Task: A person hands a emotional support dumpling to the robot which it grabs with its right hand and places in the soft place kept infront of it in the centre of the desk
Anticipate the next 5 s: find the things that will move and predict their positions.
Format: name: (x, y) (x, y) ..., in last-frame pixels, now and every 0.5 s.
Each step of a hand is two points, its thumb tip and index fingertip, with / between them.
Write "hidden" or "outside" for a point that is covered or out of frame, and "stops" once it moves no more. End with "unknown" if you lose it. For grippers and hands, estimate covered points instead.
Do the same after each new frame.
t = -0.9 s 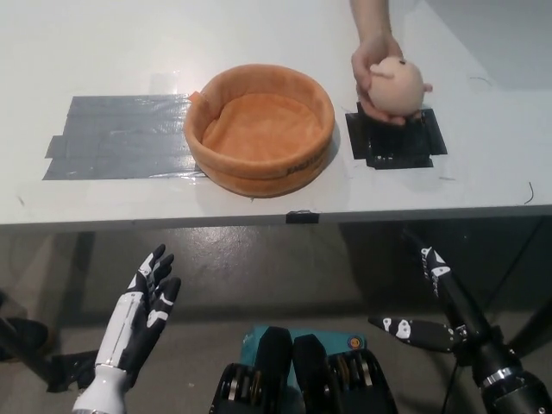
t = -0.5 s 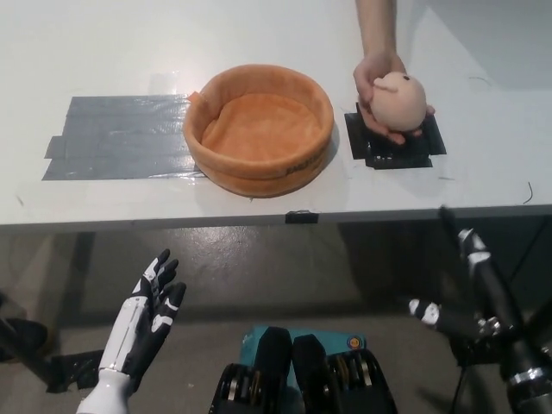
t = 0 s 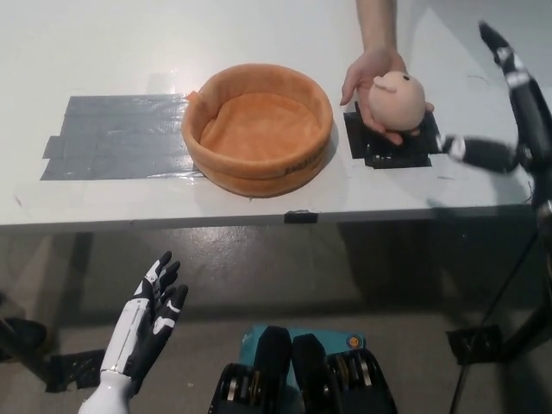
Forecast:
pale pink plush dumpling: (397, 101) (405, 91) (406, 88) (404, 86) (403, 57) (412, 22) hidden (260, 54) (273, 110) (281, 113) (283, 111)
left robot hand, white and black: (185, 286)/(169, 253) (185, 286)/(169, 253) (183, 284)/(169, 250) (182, 282)/(168, 248) (183, 280)/(169, 245) (182, 277)/(168, 242) (181, 276)/(168, 242) (180, 274)/(168, 240) (179, 269)/(169, 235) (179, 264)/(170, 230) (181, 248)/(172, 215)
right robot hand, black: (427, 142)/(482, 23) (389, 76)/(426, 0) (380, 110)/(406, 33) (382, 118)/(409, 52) (378, 66)/(424, 29) (373, 9)/(423, 0) (308, 0)/(347, 0) (235, 69)/(260, 21) (229, 129)/(240, 47) (228, 70)/(253, 0) (276, 36)/(331, 8)
human hand: (342, 103)/(400, 142) (348, 93)/(407, 133) (350, 88)/(387, 131) (348, 87)/(379, 138) (346, 78)/(373, 129) outside outside outside outside outside outside

